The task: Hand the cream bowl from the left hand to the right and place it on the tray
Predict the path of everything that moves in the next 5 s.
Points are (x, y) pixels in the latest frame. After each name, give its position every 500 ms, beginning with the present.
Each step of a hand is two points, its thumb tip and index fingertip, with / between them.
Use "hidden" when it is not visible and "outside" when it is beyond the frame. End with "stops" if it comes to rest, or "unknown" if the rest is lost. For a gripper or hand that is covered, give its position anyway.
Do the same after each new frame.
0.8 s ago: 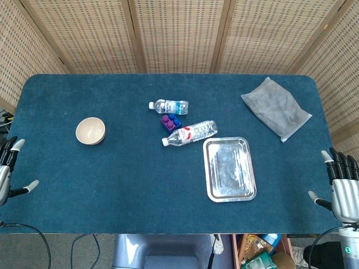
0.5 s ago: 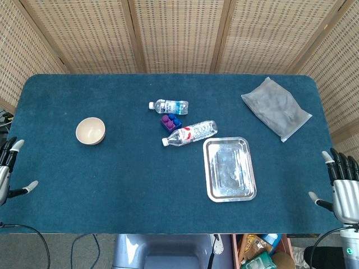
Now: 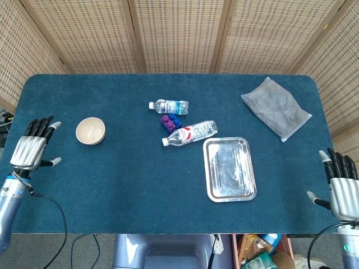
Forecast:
cream bowl: (90, 131) (90, 131) (93, 127) (111, 128) (174, 169) (174, 179) stops
left robot hand: (60, 159)/(60, 123) (81, 151)/(84, 128) (87, 141)/(87, 135) (104, 143)/(104, 137) (159, 177)/(167, 170) (156, 188)/(173, 177) (127, 168)/(145, 135) (74, 158)/(70, 120) (42, 152)/(26, 111) stops
right robot hand: (308, 192)/(320, 151) (311, 191)/(324, 150) (312, 189)/(325, 149) (311, 189)/(324, 149) (313, 189)/(328, 149) (315, 189)/(331, 149) (305, 191)/(314, 150) (245, 194)/(232, 168) (203, 195)/(180, 179) (191, 193)/(176, 181) (185, 191)/(174, 182)

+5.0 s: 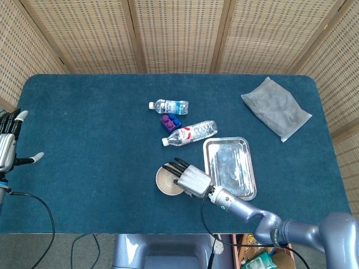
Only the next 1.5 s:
cream bowl: (172, 179) (208, 165) (225, 161) (230, 164)
left robot hand: (43, 154)/(27, 112) (46, 156)/(33, 114) (49, 157)/(36, 116) (49, 159)/(36, 118)
right robot hand: (185, 191)/(174, 182) (219, 179)/(211, 169) (237, 176)/(229, 164) (248, 180)/(238, 159)

